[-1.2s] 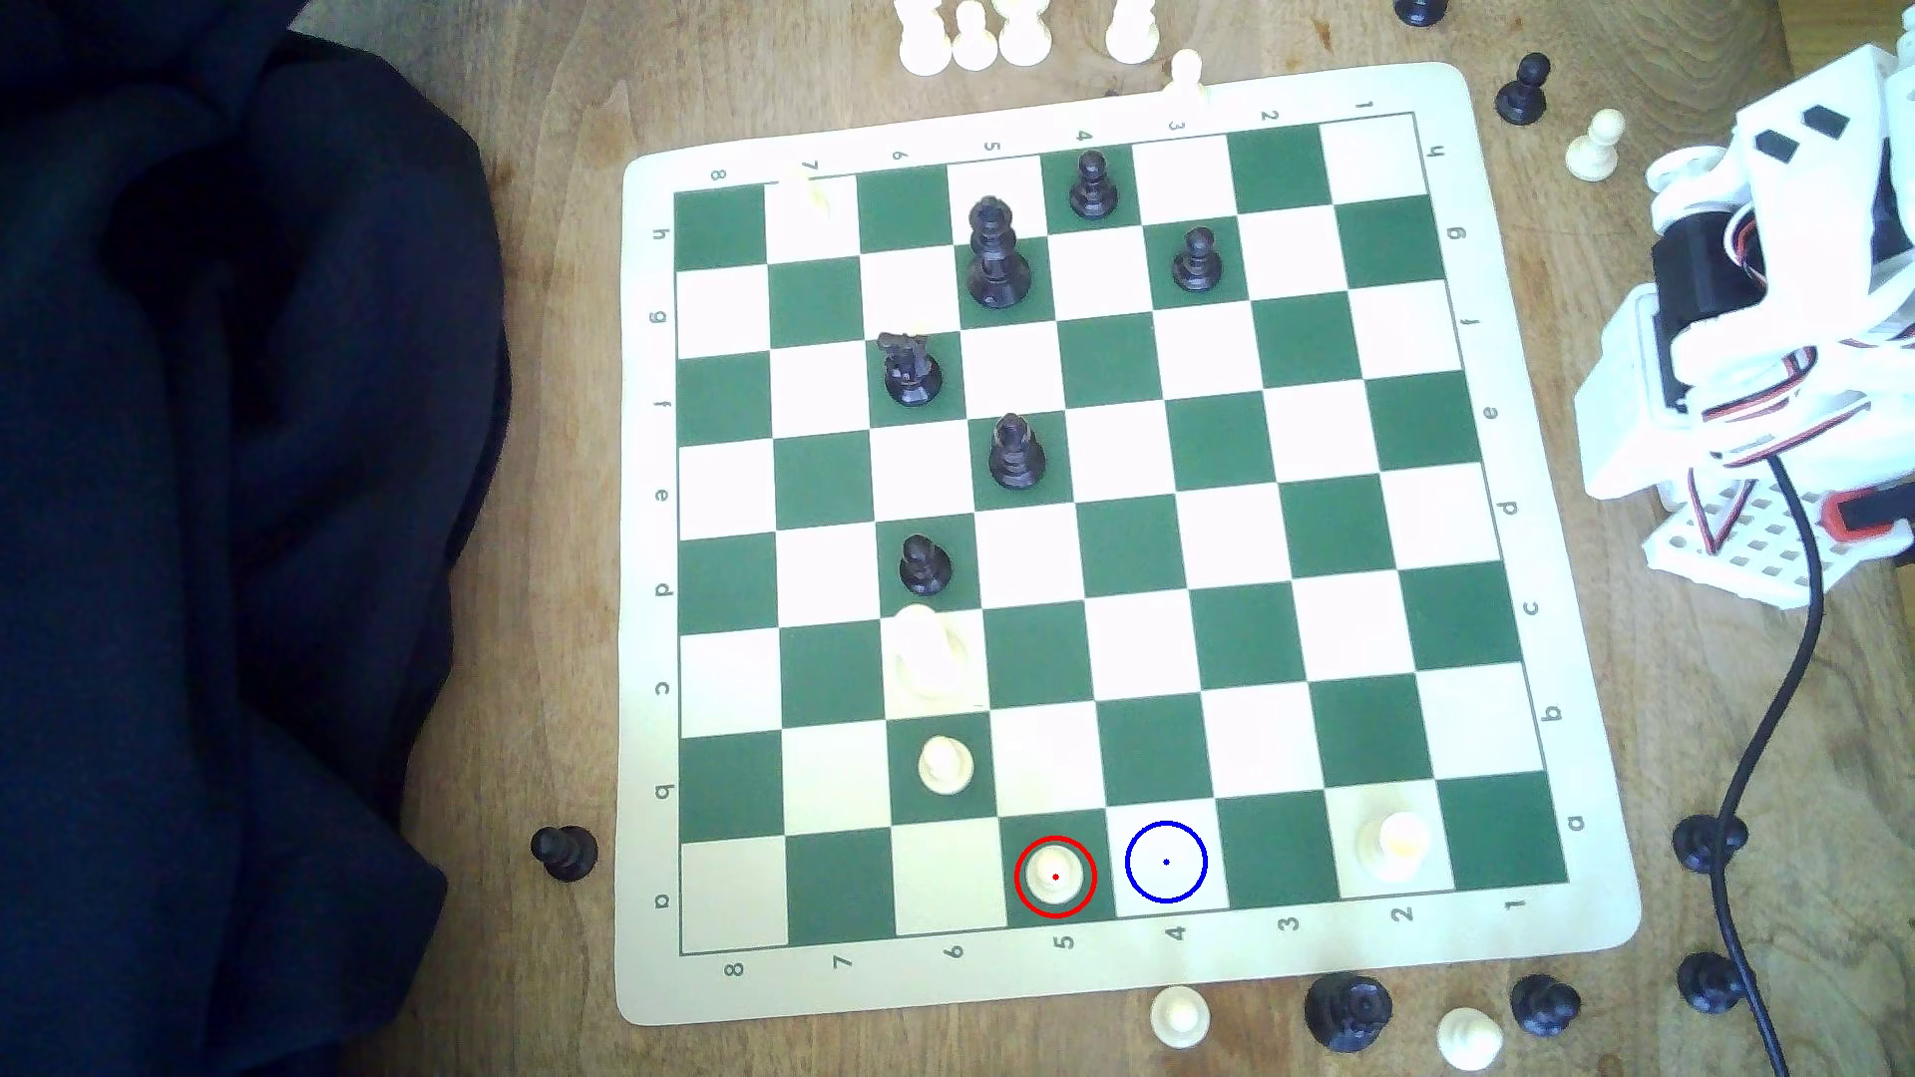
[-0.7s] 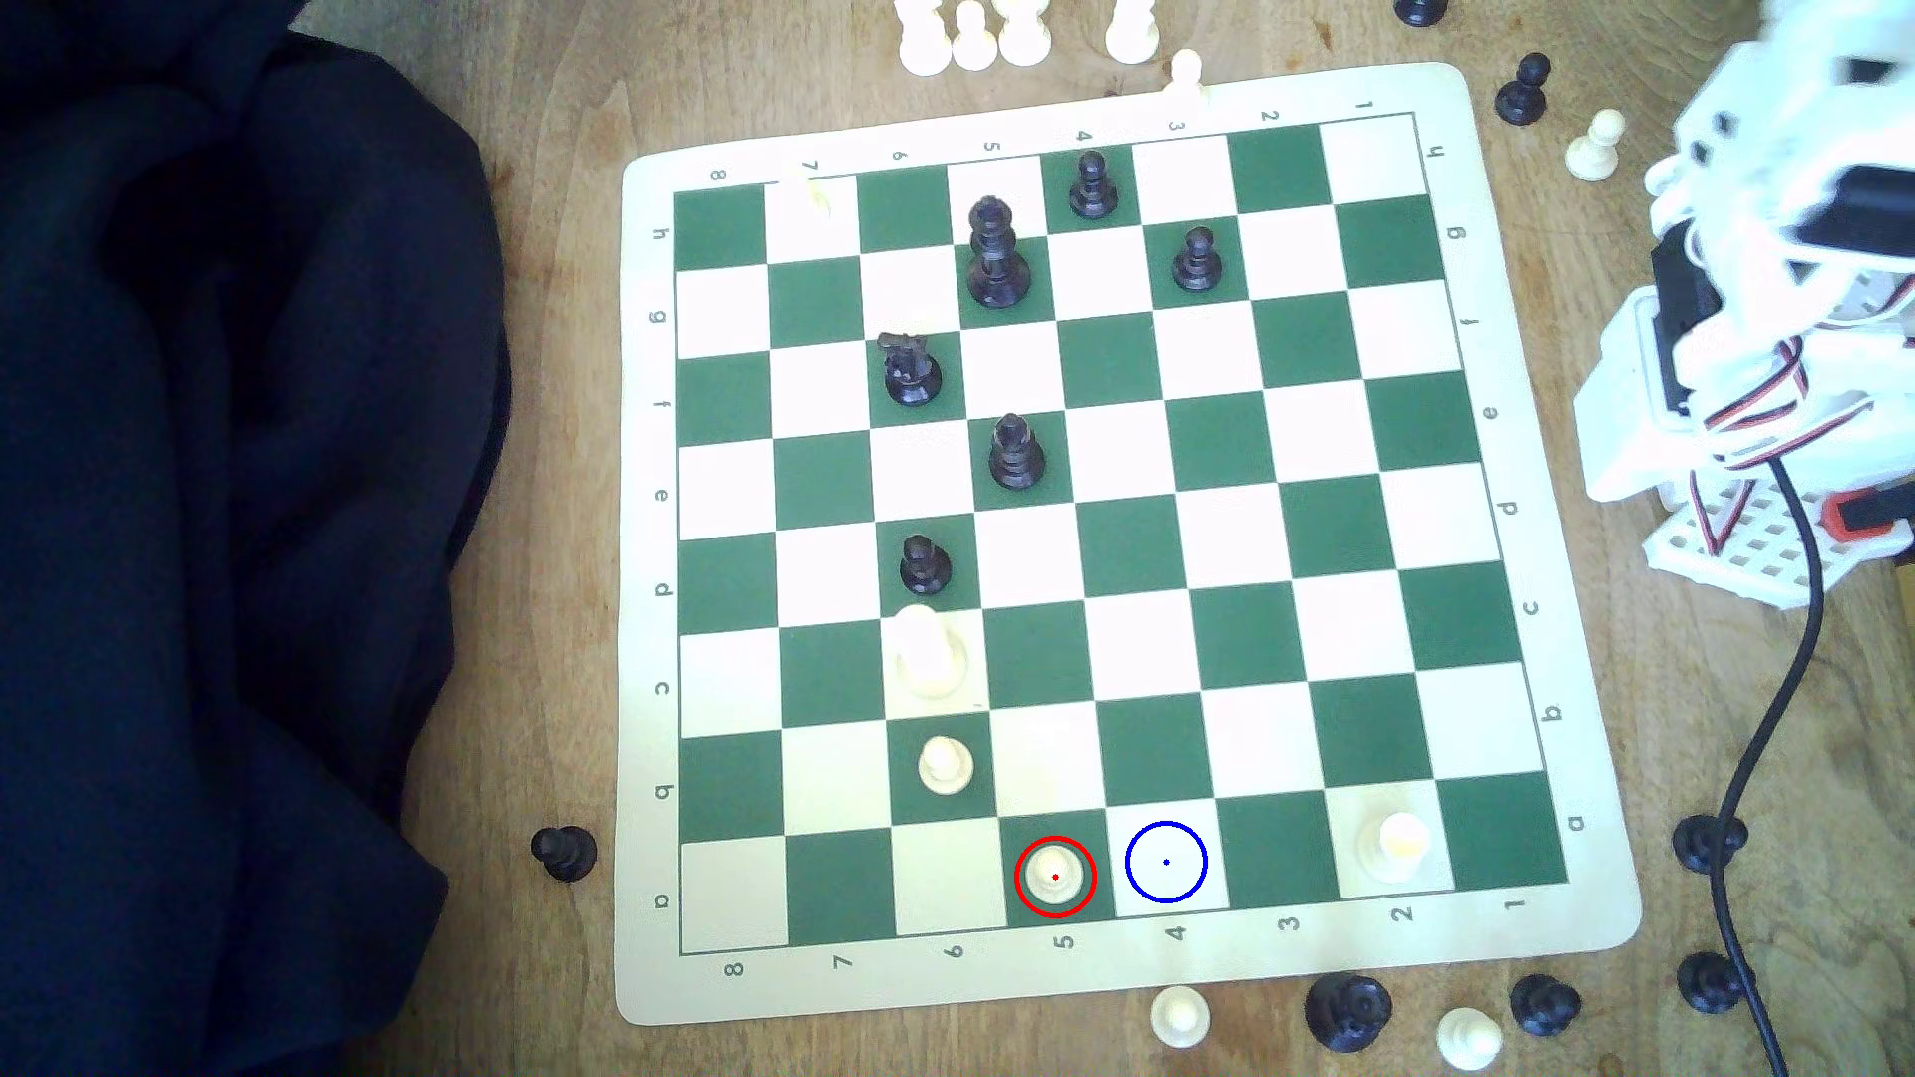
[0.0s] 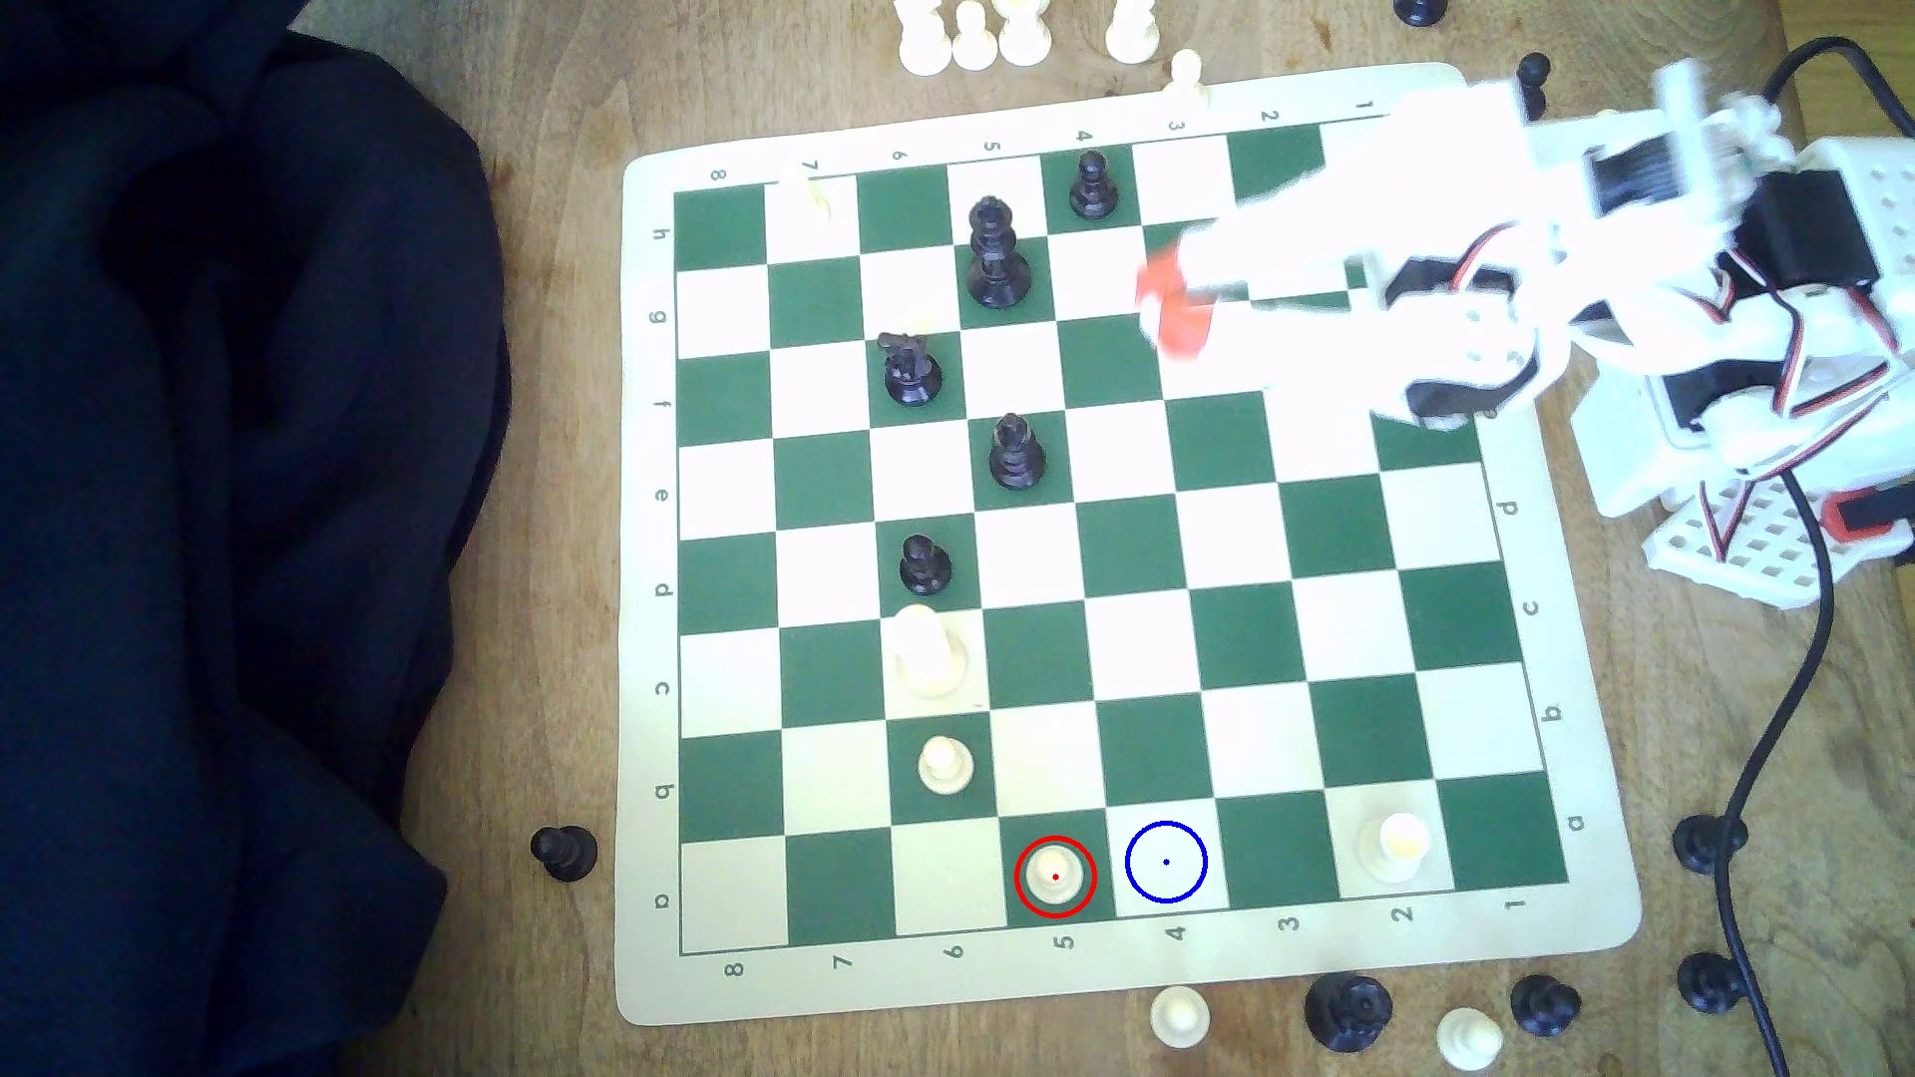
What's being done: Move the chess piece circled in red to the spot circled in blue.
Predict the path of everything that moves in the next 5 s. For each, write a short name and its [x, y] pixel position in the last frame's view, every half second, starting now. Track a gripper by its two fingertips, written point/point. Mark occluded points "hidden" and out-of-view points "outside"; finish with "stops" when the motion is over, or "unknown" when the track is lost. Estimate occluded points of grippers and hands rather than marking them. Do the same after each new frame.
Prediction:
gripper: [1153, 346]/[1153, 345] [1164, 610]/[1156, 596] [1099, 738]/[1063, 690] [1085, 839]/[1046, 794] [1059, 886]/[1024, 846] [1054, 881]/[1021, 842] [1036, 900]/[1010, 869] [1046, 905]/[1022, 878] [1053, 918]/[1040, 902] [1064, 893]/[1049, 876] [1162, 893]/[1147, 877]

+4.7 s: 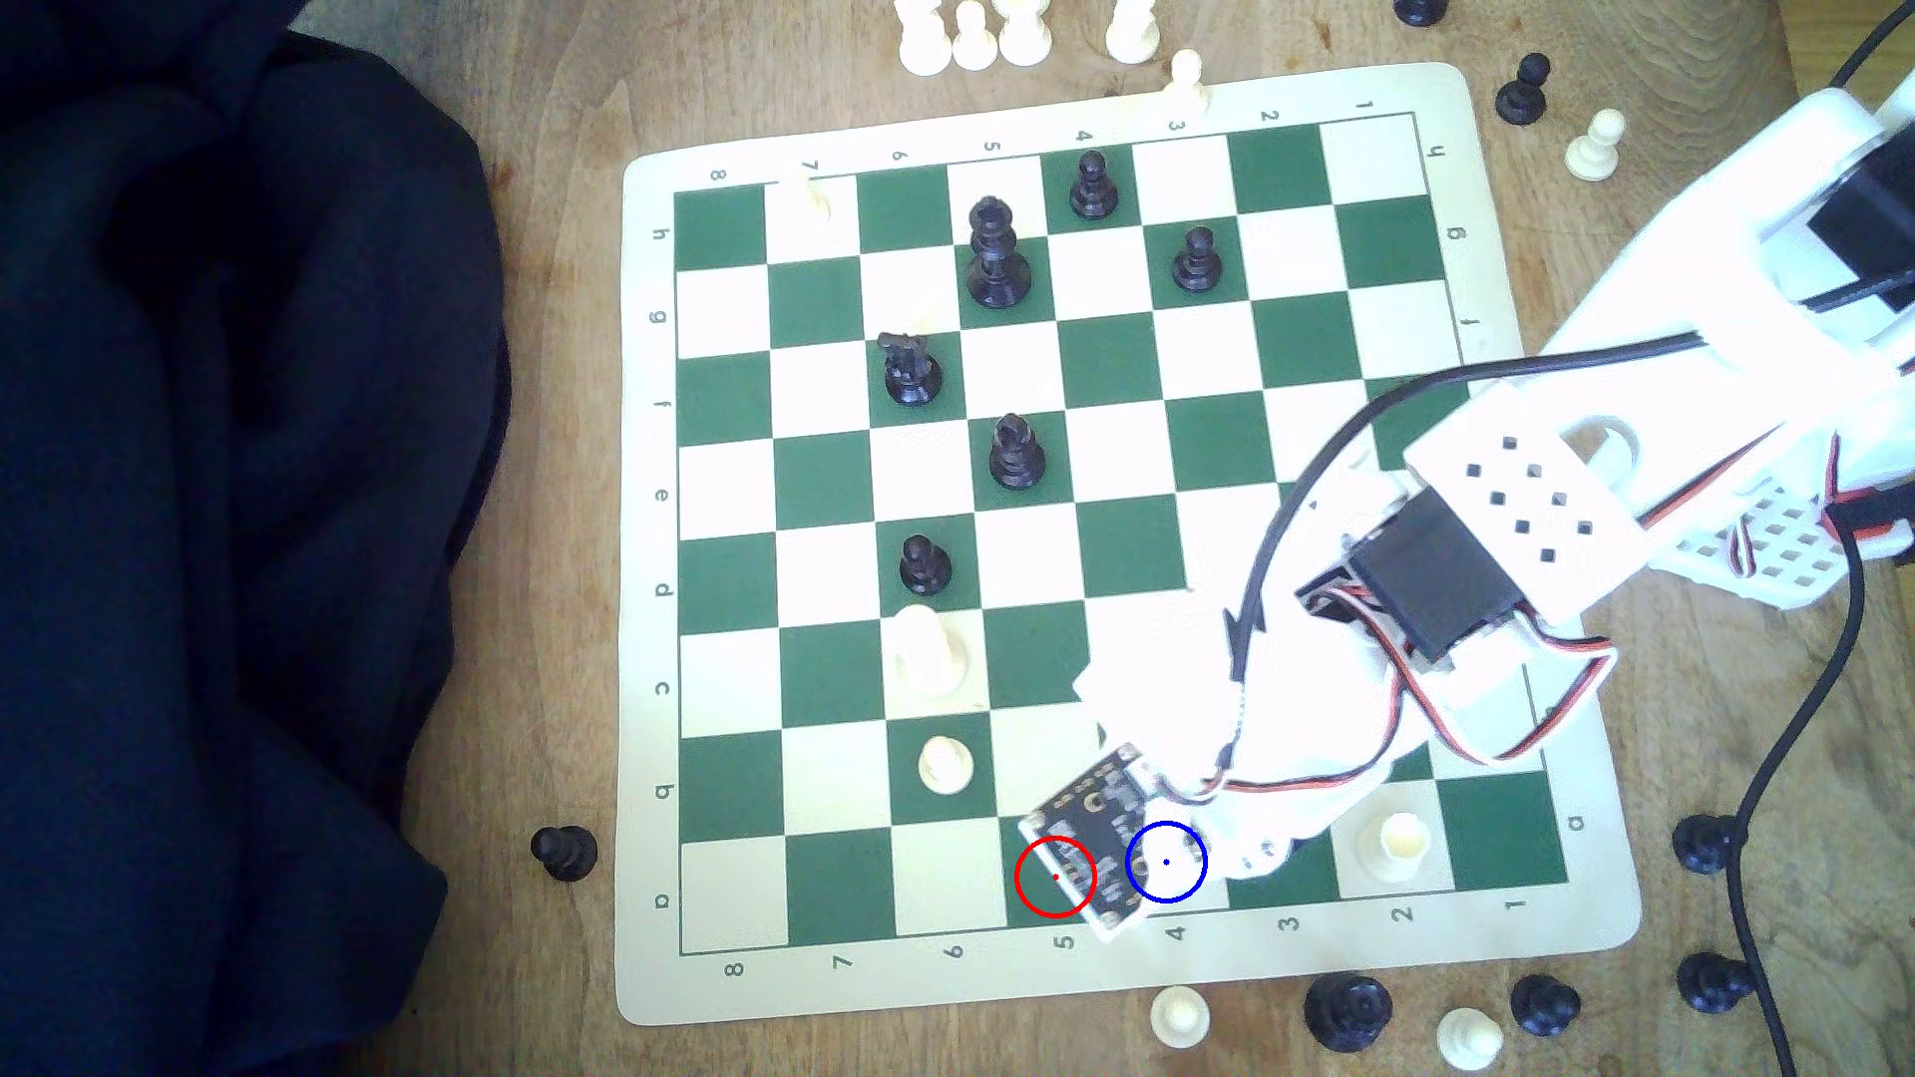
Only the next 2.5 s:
gripper: [1132, 876]/[1117, 859] [1159, 895]/[1143, 879] [1173, 890]/[1158, 875] [1165, 897]/[1150, 882] [1168, 883]/[1113, 826] [1199, 801]/[1146, 737]

